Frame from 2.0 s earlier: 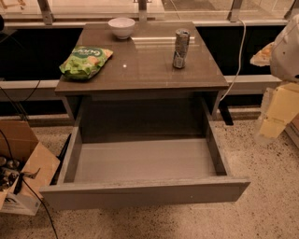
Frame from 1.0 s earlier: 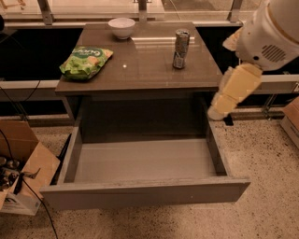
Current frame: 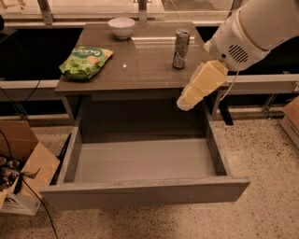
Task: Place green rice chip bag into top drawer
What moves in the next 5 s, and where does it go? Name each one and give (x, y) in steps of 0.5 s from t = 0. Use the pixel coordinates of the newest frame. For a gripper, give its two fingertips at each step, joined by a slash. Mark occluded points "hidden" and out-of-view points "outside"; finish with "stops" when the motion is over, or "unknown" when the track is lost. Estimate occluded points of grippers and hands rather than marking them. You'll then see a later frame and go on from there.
robot gripper with yellow fingers: (182, 106)/(206, 46) (158, 103)/(185, 52) (135, 99)/(165, 58) (120, 94)/(150, 57) (113, 94)/(143, 58) (94, 88)/(122, 55) (77, 82)/(104, 52) (65, 77)/(94, 51) (58, 70)/(87, 49) (59, 68)/(87, 49) (63, 70)/(88, 52)

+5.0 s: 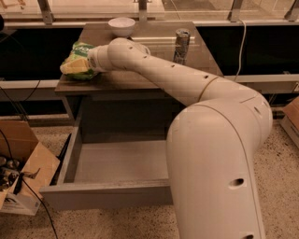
green rice chip bag: (84, 61) (84, 60) (84, 58) (86, 57) (92, 58) (103, 63) (126, 77) (153, 101) (178, 127) (168, 142) (148, 153)
robot gripper with yellow fingers: (63, 70)/(88, 52) (65, 69)/(86, 55) (68, 67)/(82, 56) (73, 64)/(82, 56) (80, 64)/(89, 56) (94, 68)/(101, 60) (118, 83)/(124, 75) (146, 108)/(152, 98) (172, 132)/(177, 121) (161, 145)/(167, 135) (142, 155)/(148, 146)

